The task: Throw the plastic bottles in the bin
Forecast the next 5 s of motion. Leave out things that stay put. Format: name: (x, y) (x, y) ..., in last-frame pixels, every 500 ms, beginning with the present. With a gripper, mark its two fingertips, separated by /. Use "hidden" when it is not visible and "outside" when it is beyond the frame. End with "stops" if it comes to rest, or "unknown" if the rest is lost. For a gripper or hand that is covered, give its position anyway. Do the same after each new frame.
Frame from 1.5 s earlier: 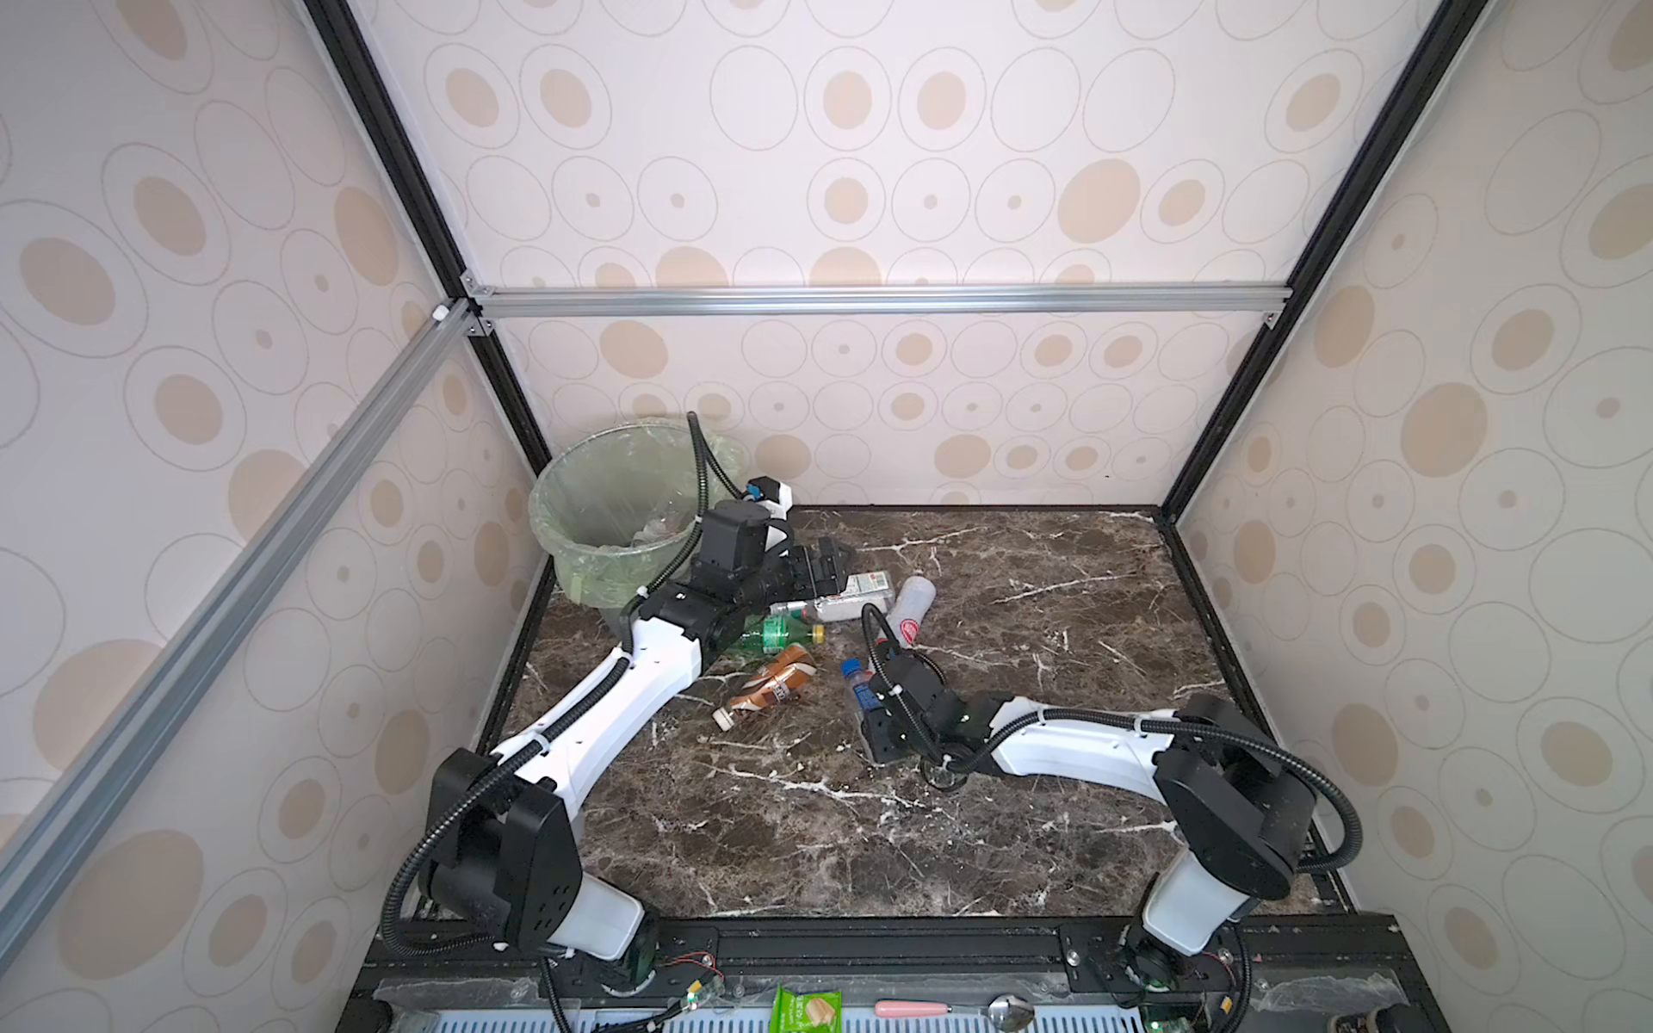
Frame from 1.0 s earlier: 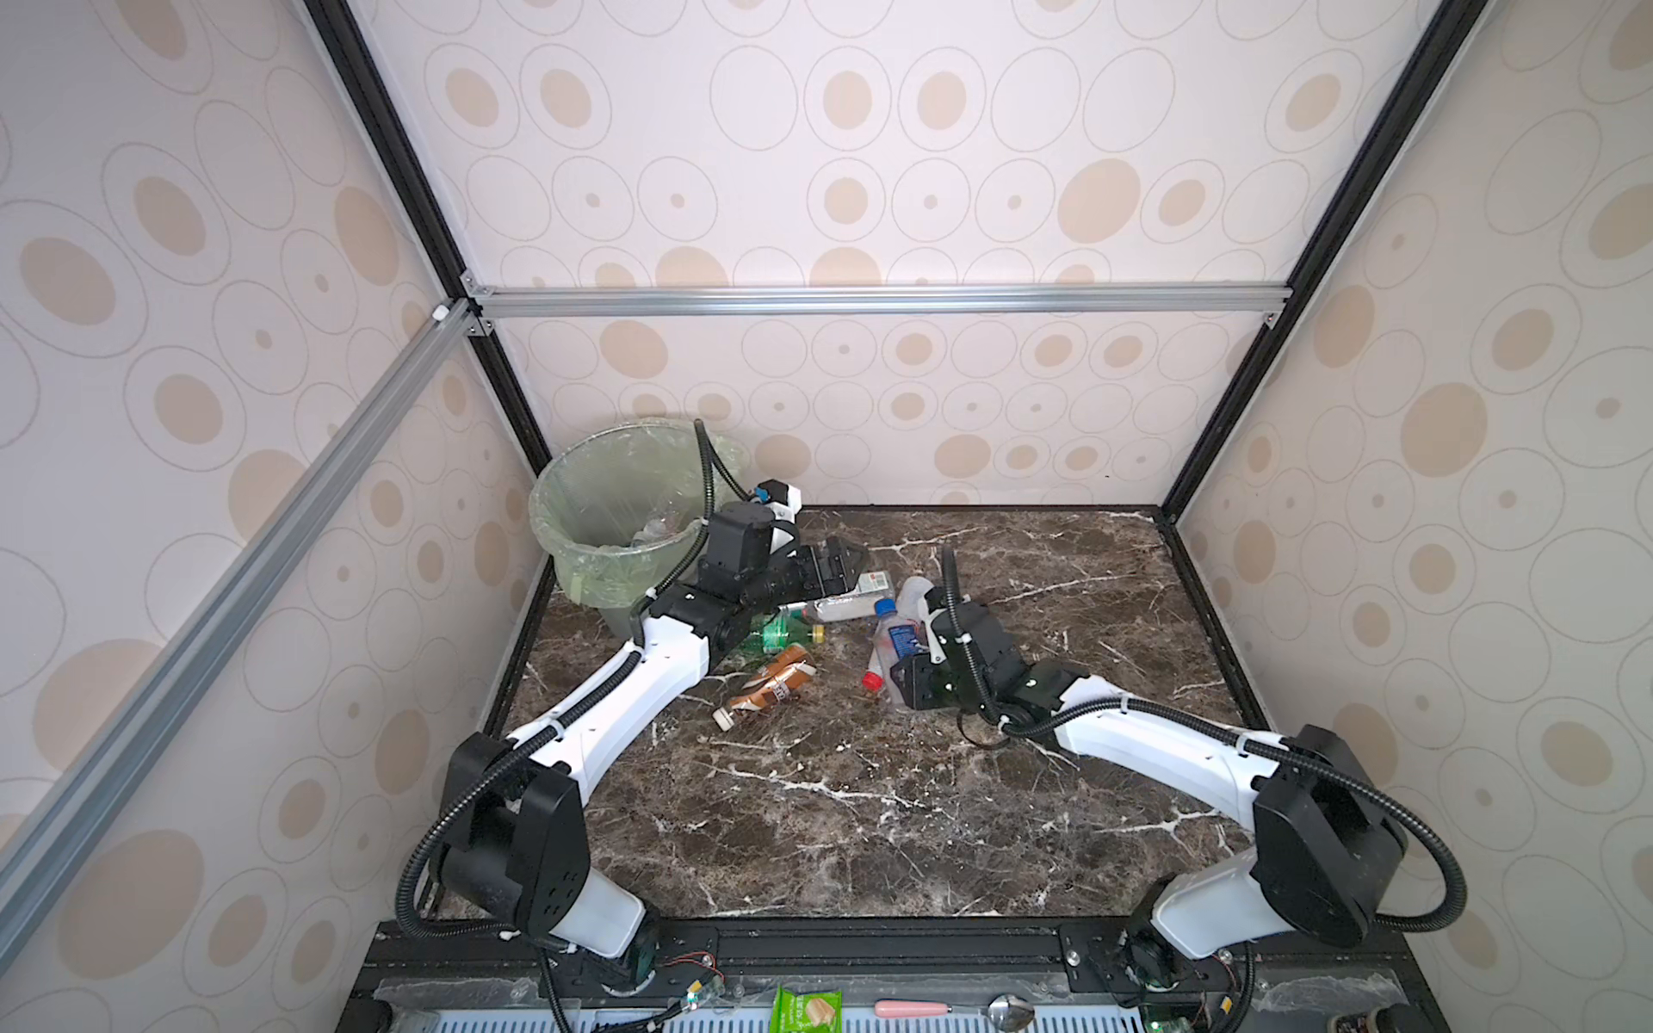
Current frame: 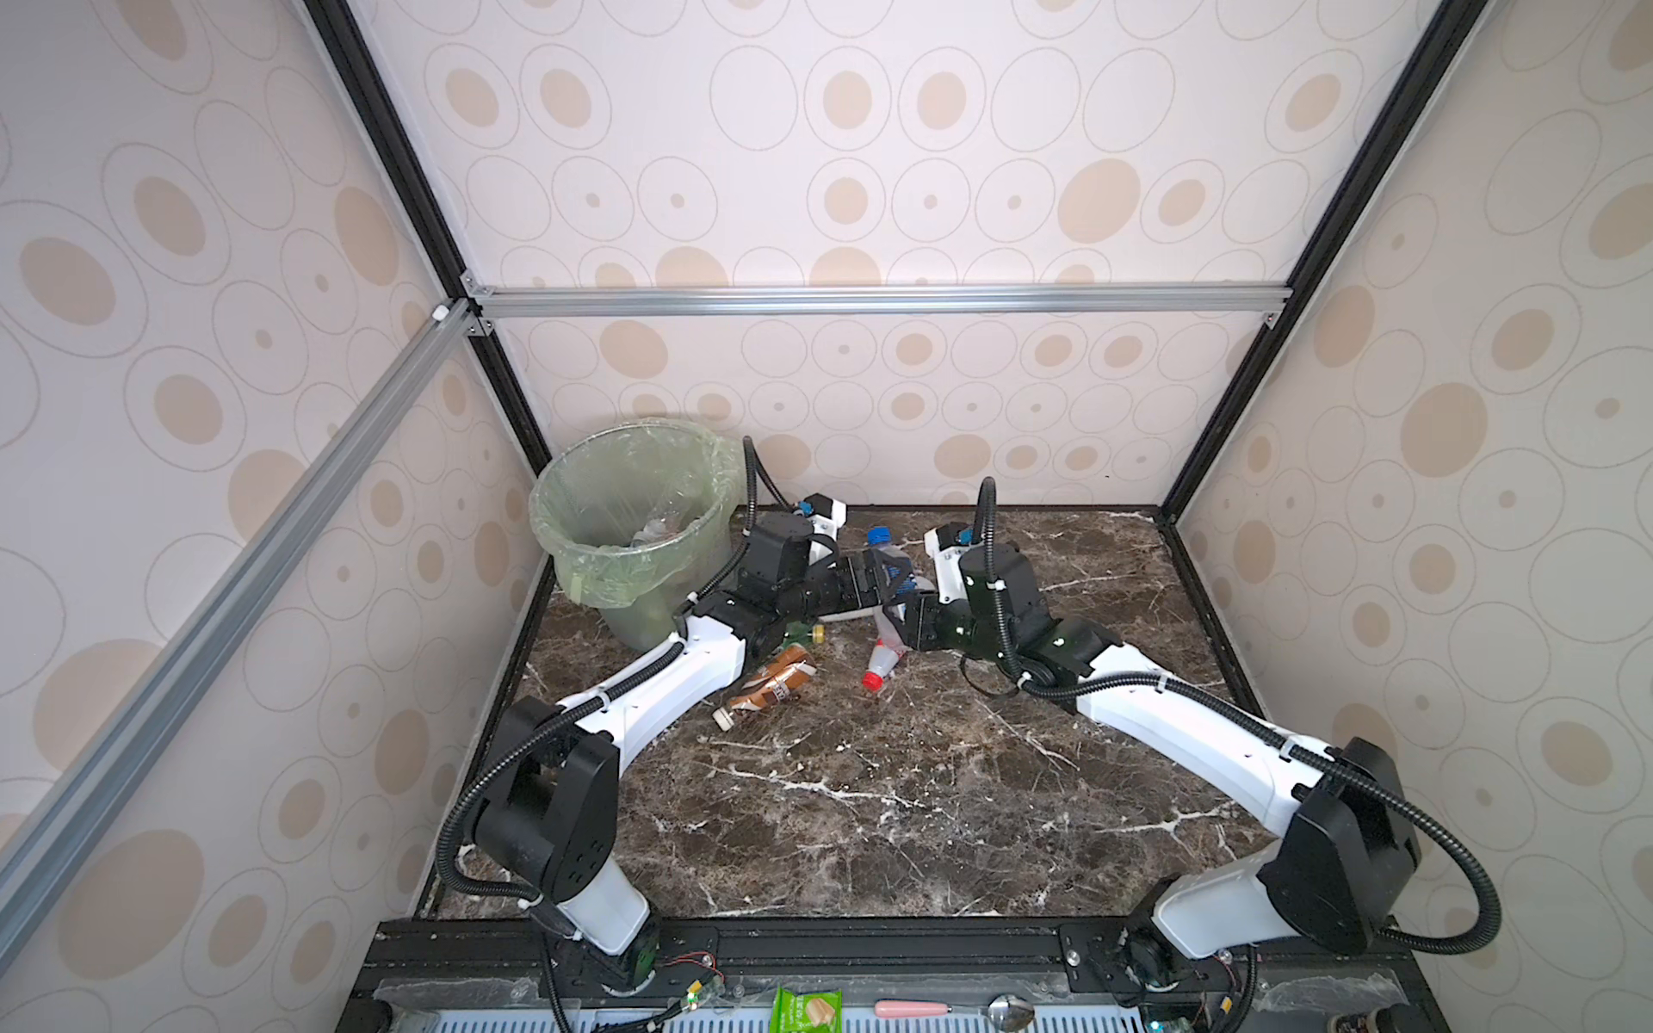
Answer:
clear bottle with blue cap: (896, 584) (895, 581) (887, 573) (797, 491) (707, 410) (652, 415) (635, 500) (623, 524) hidden hidden (635, 529)
robot's left gripper: (866, 580)/(908, 570) (878, 571)/(906, 564) (876, 563)/(904, 556) (860, 501)/(892, 497) (735, 410)/(772, 402) (566, 336)/(614, 323) (605, 454)/(675, 433) (607, 426)/(679, 405) (734, 468)/(799, 457) (814, 534)/(871, 527) (820, 554)/(875, 544)
robot's right gripper: (884, 603)/(907, 602) (881, 604)/(904, 602) (876, 599)/(908, 596) (877, 598)/(928, 588) (849, 562)/(903, 540) (821, 566)/(875, 539) (822, 570)/(876, 542) (822, 569)/(877, 542) (870, 573)/(929, 568) (890, 622)/(941, 631) (876, 635)/(918, 646)

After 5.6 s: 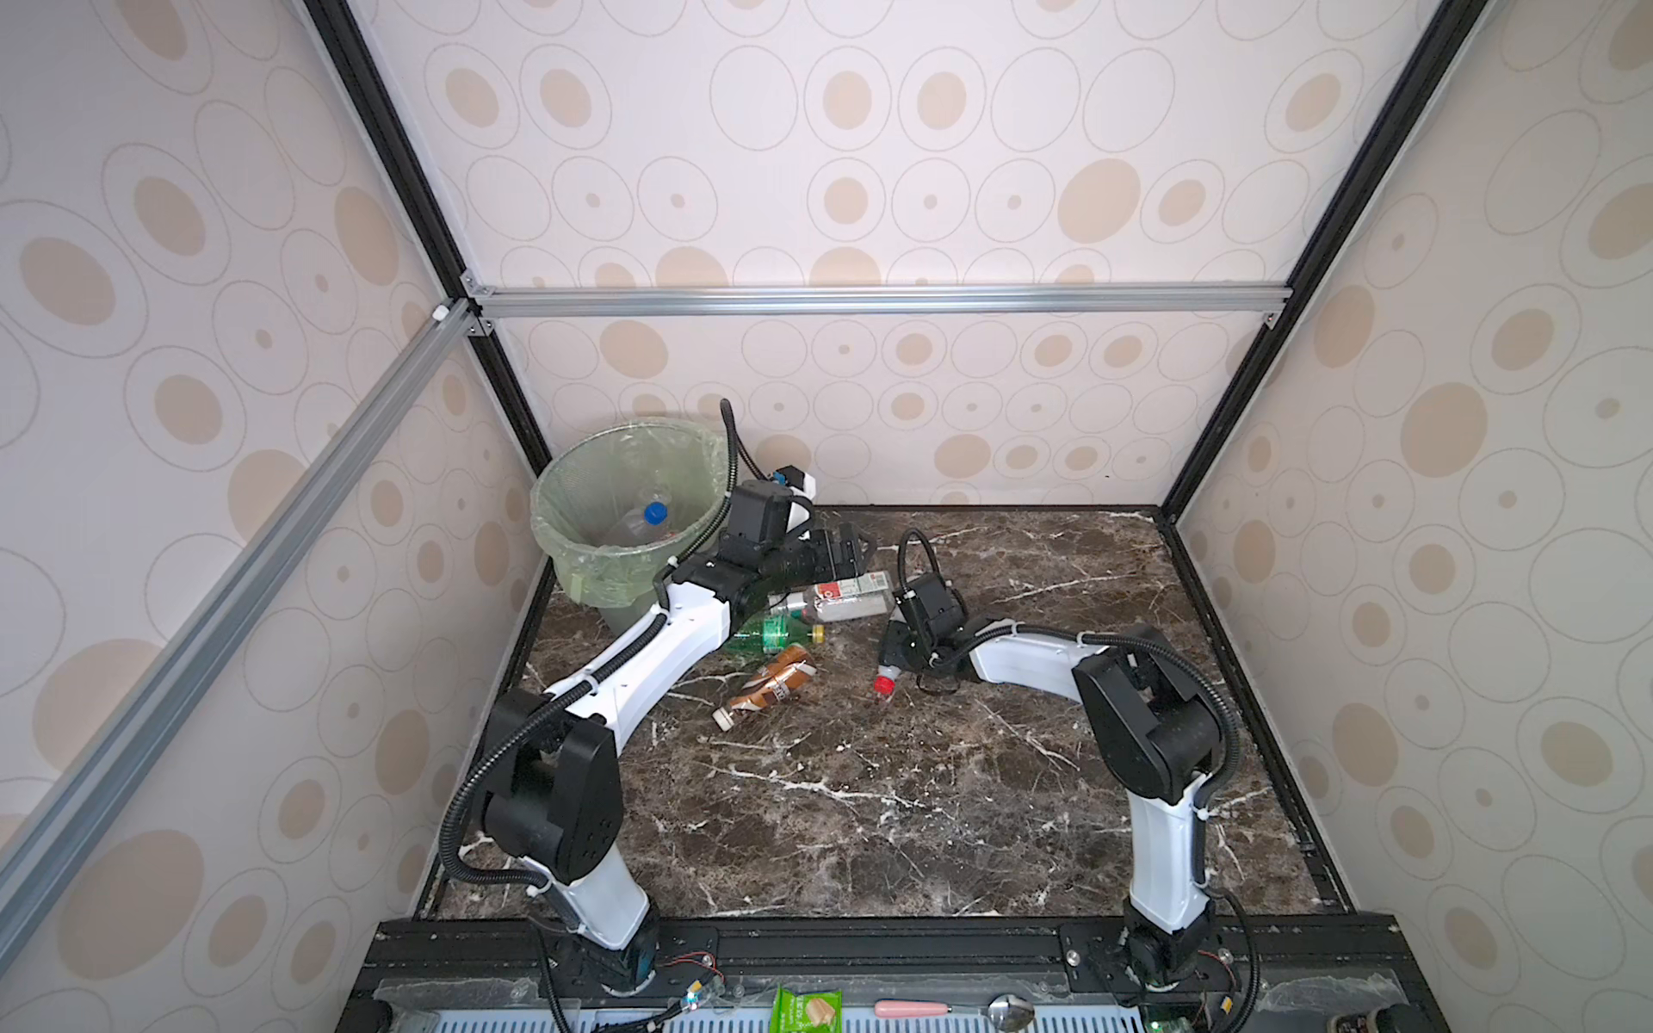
white bottle with red cap: (901, 633) (912, 635) (916, 621) (907, 599) (894, 596) (894, 595) (894, 594) (886, 580) (878, 566) (782, 485) (684, 411)
robot's left gripper: (822, 554)/(876, 545) (828, 563)/(882, 554) (846, 574)/(900, 566) (857, 567)/(910, 558) (865, 558)/(910, 549) (879, 554)/(908, 547) (883, 553)/(907, 548) (877, 555)/(903, 551) (864, 520)/(893, 517) (791, 440)/(822, 434) (629, 363)/(662, 349)
robot's right gripper: (880, 642)/(912, 651) (901, 654)/(919, 658) (906, 643)/(924, 646) (895, 625)/(912, 626) (883, 623)/(901, 622) (883, 621)/(902, 620) (881, 621)/(904, 620) (878, 622)/(907, 619) (878, 615)/(914, 611) (856, 565)/(910, 554) (800, 555)/(854, 534)

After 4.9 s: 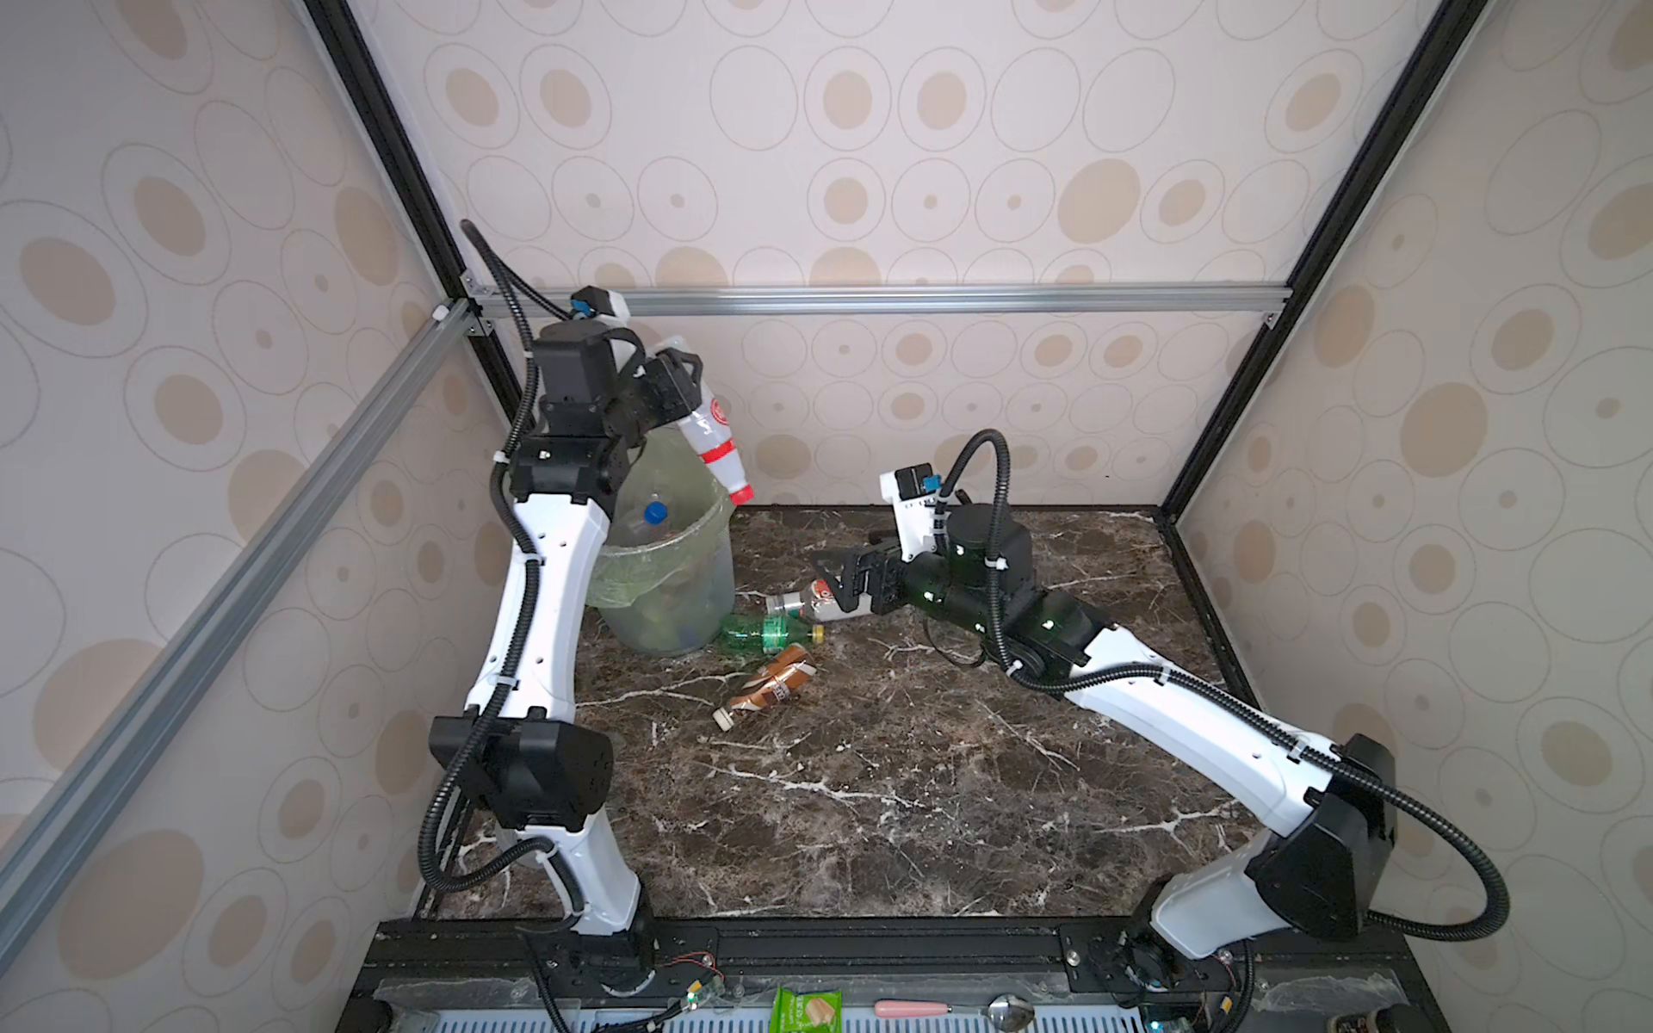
white bottle with red cap: (705, 421) (609, 379) (637, 454) (661, 522) hidden (656, 532) stops
brown coffee bottle: (767, 687) (767, 687) (767, 687) (767, 687) (767, 687) (767, 687) (767, 687) (767, 687) (778, 701) (789, 715) (798, 727)
robot's left gripper: (663, 374)/(695, 362) (543, 324)/(583, 307) (575, 404)/(627, 382) (597, 415)/(665, 390) (723, 432)/(790, 422) (800, 496)/(867, 500) (781, 610)/(844, 624) (764, 666)/(826, 679) (778, 674)/(839, 684) (804, 683)/(863, 692) (820, 637)/(879, 645)
robot's right gripper: (810, 553)/(865, 533) (793, 557)/(847, 532) (793, 557)/(847, 531) (794, 558)/(848, 532) (835, 579)/(892, 561) (921, 613)/(979, 608) (932, 643)/(989, 638) (927, 655)/(982, 650) (931, 666)/(986, 661) (932, 670)/(987, 666) (904, 717)/(955, 703)

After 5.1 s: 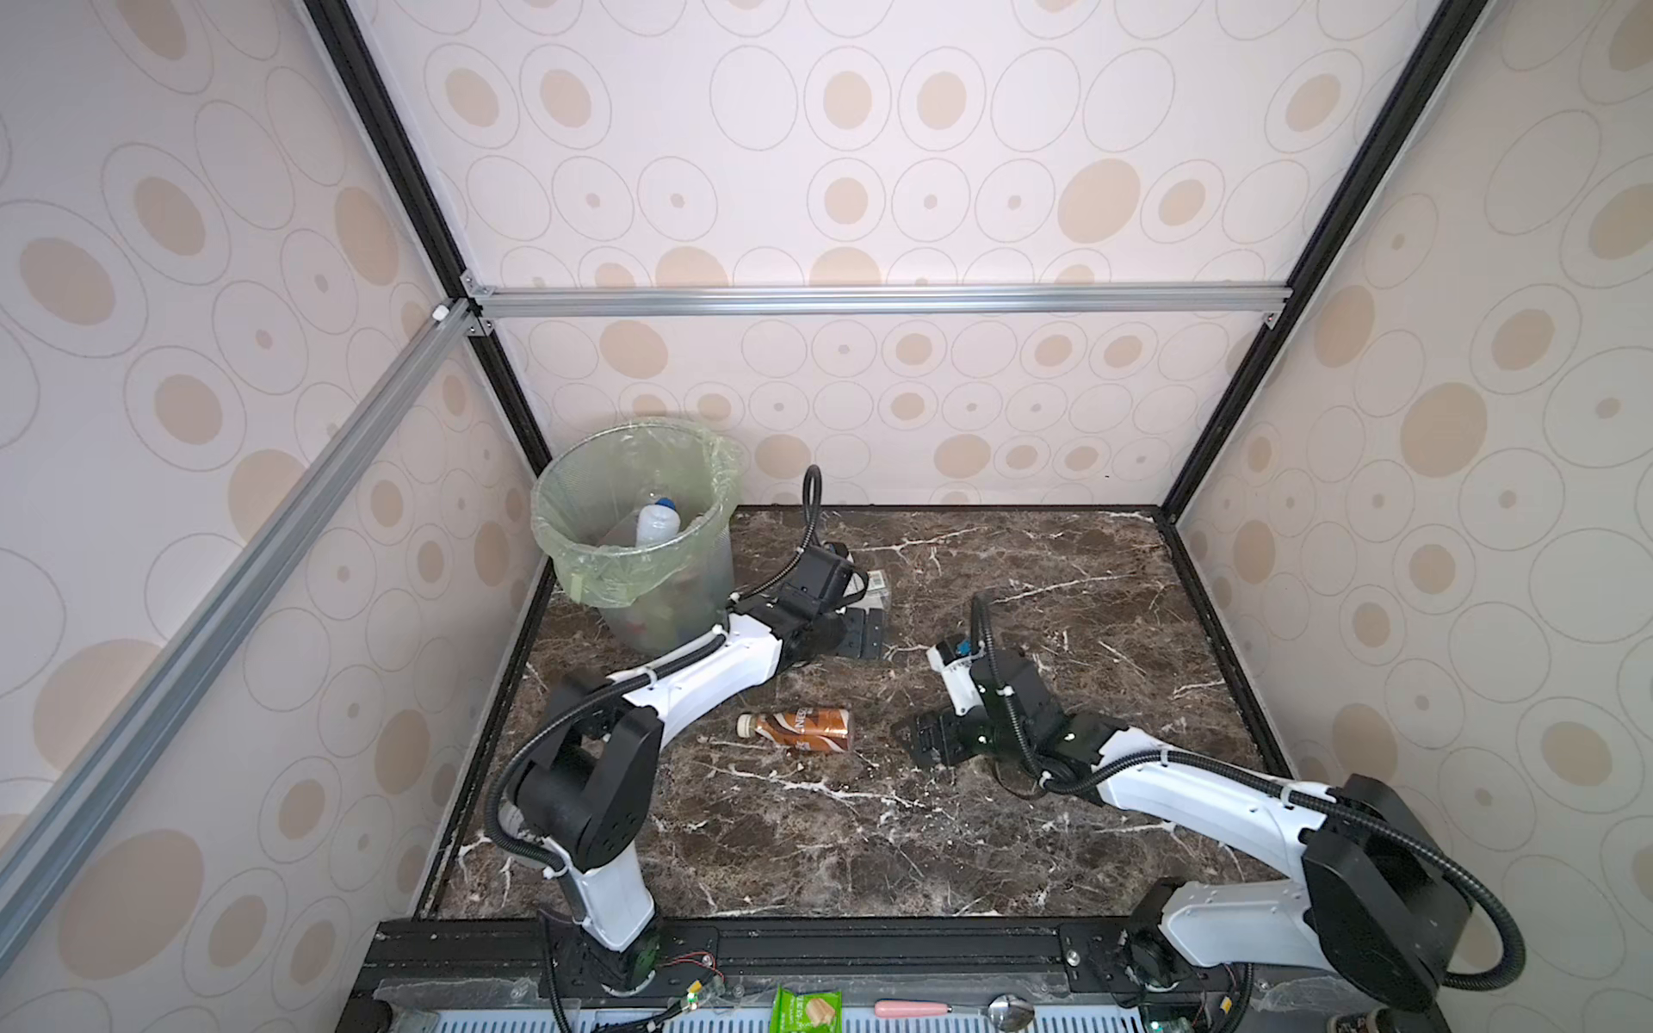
brown coffee bottle: (798, 728) (798, 723) (795, 721) (793, 713) (799, 706) (818, 681) (847, 638) (863, 607) (867, 591) (866, 573) (837, 507)
robot's left gripper: (817, 623)/(877, 630) (744, 581)/(802, 569) (745, 611)/(797, 595) (745, 616)/(797, 600) (746, 619)/(798, 603) (756, 620)/(803, 600) (782, 600)/(821, 576) (823, 573)/(854, 553) (833, 557)/(849, 546) (838, 535)/(854, 526) (815, 473)/(835, 465)
robot's right gripper: (892, 729)/(942, 709) (832, 724)/(878, 691) (801, 736)/(839, 700) (803, 737)/(834, 706) (809, 735)/(834, 711) (827, 725)/(852, 703) (856, 665)/(885, 648) (860, 638)/(890, 622) (863, 625)/(893, 609) (860, 615)/(902, 595) (855, 587)/(914, 558)

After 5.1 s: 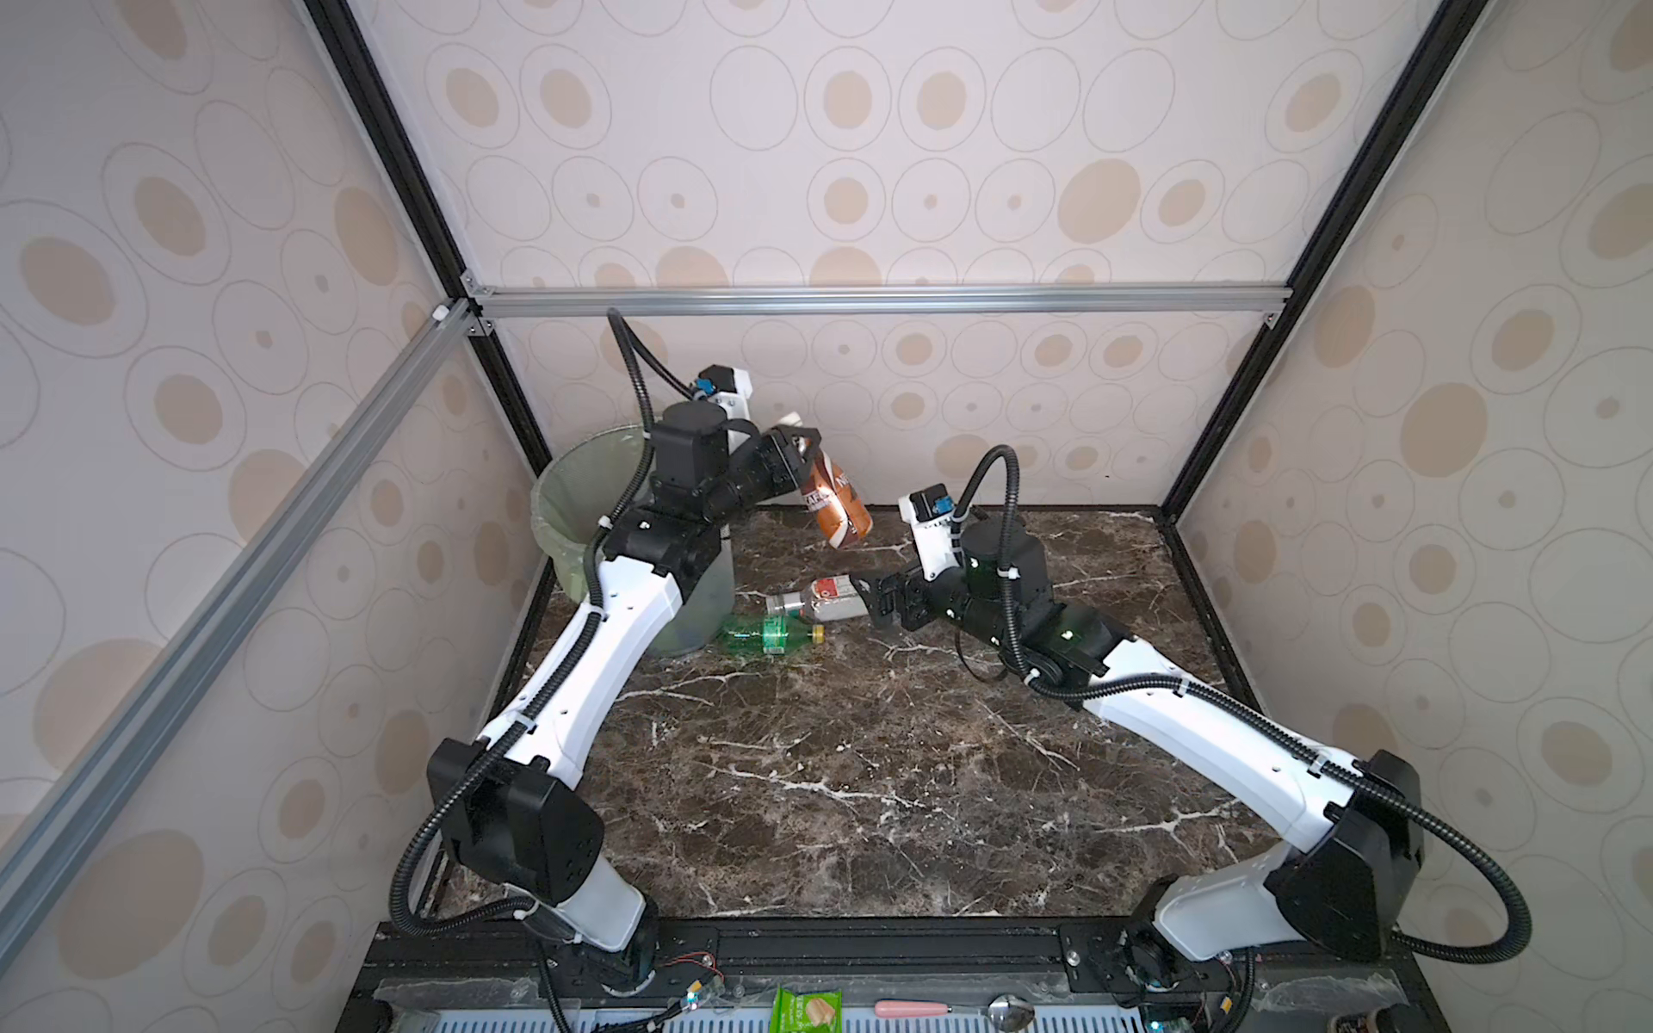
brown coffee bottle: (826, 486) (669, 408) hidden hidden hidden hidden (615, 504) stops
robot's left gripper: (792, 442)/(812, 435) (626, 354)/(656, 346) (558, 362)/(593, 357) (609, 450)/(685, 450) (656, 453)/(731, 443) (750, 552)/(808, 540) (759, 631)/(807, 612) (737, 642)/(780, 618) (727, 655)/(768, 629) stops
robot's right gripper: (850, 571)/(910, 542) (820, 516)/(879, 487) (807, 516)/(864, 490) (807, 526)/(863, 501) (817, 533)/(875, 510) (855, 581)/(908, 573) (812, 619)/(858, 610) (773, 610)/(816, 602) (749, 616)/(790, 609) (759, 636)/(794, 630) (766, 663)/(800, 655)

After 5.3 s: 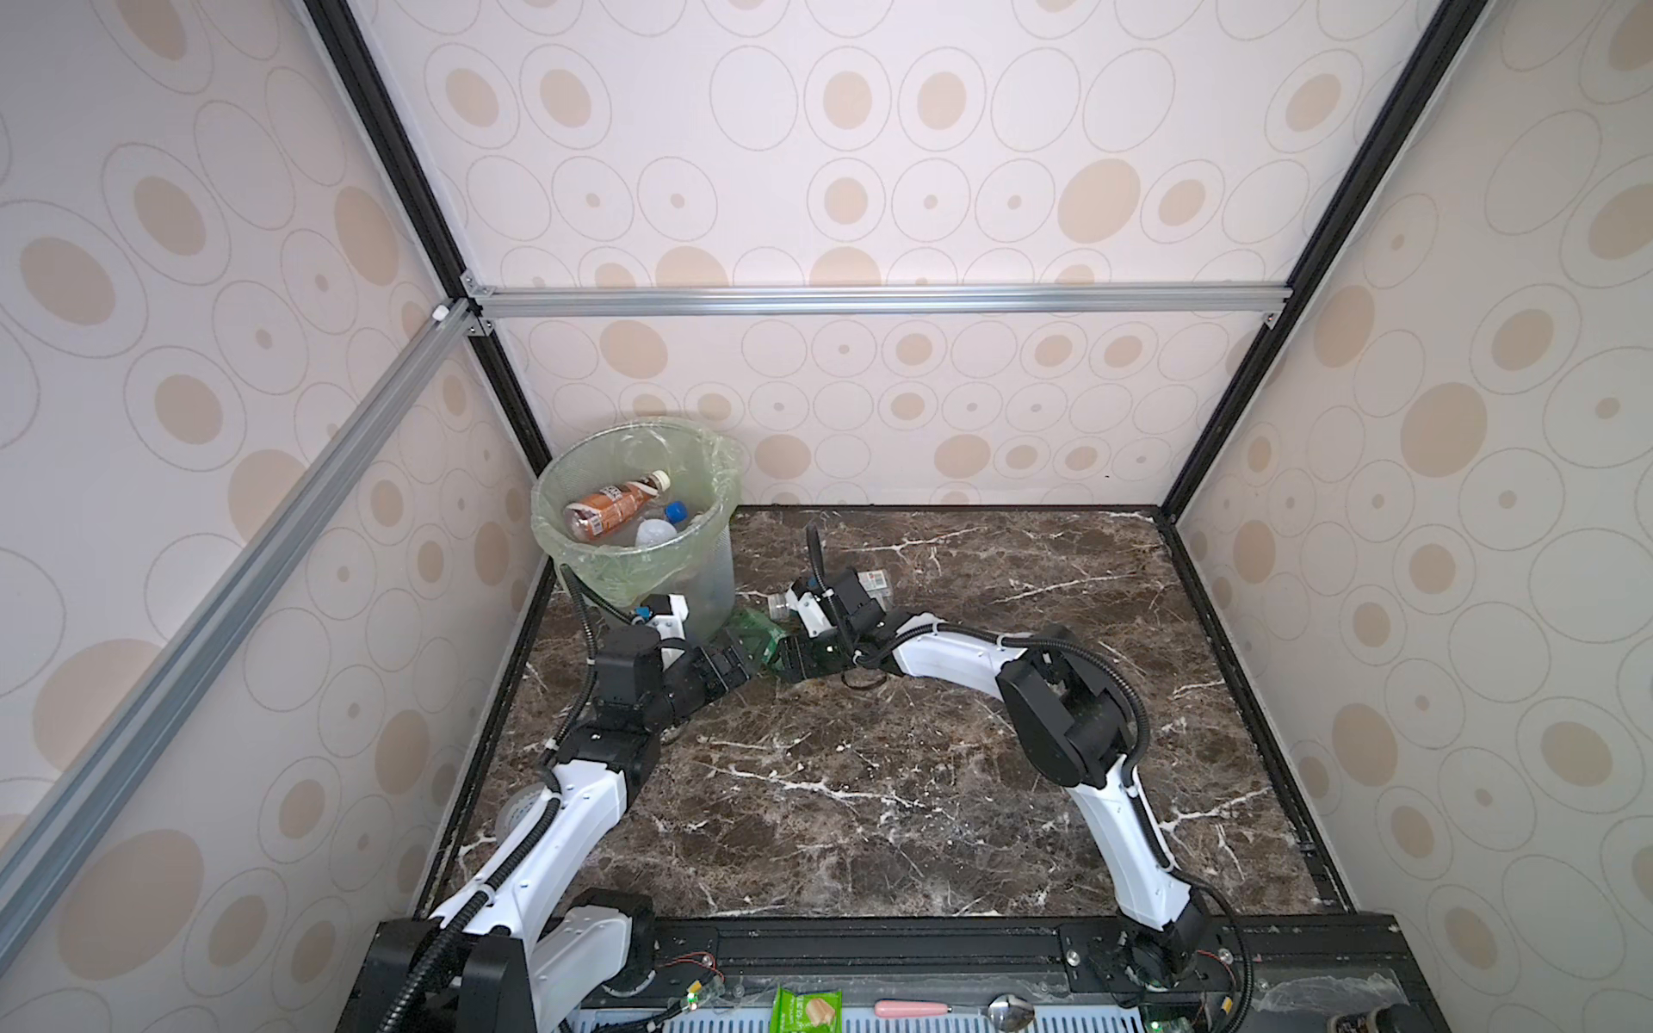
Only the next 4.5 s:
green bottle with yellow cap: (762, 638) (765, 641) (767, 645) (771, 636) (777, 619) (784, 602) (786, 594) (787, 588) (789, 581) (796, 571)
robot's left gripper: (726, 662)/(766, 636) (727, 661)/(766, 635) (727, 660)/(766, 633) (728, 661)/(766, 633) (729, 662)/(767, 633) (758, 632)/(794, 603) (775, 601)/(811, 571) (779, 584)/(811, 557) (783, 579)/(809, 557) (785, 562)/(807, 548)
robot's right gripper: (768, 663)/(798, 656) (776, 673)/(801, 666) (779, 675)/(800, 668) (785, 675)/(798, 670) (790, 669)/(803, 664) (800, 644)/(813, 638) (806, 637)/(819, 630) (804, 630)/(817, 623) stops

